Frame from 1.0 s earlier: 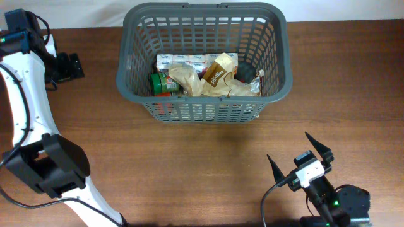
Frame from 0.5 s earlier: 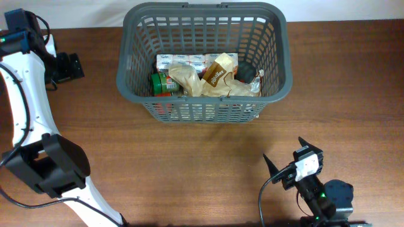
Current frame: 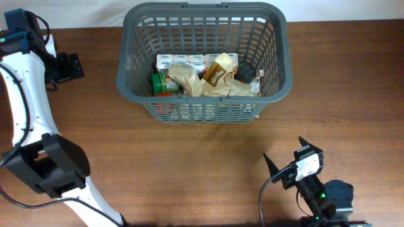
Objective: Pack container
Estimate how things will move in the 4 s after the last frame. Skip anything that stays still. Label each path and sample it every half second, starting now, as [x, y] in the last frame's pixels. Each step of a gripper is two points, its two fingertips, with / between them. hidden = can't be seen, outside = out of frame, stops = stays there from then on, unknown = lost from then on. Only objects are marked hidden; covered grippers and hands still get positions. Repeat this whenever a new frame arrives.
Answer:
robot's left gripper: [47, 85]/[80, 75] [47, 85]/[80, 75] [14, 70]/[60, 57] [68, 99]/[114, 96] [96, 135]/[133, 132] [102, 142]/[137, 140] stops

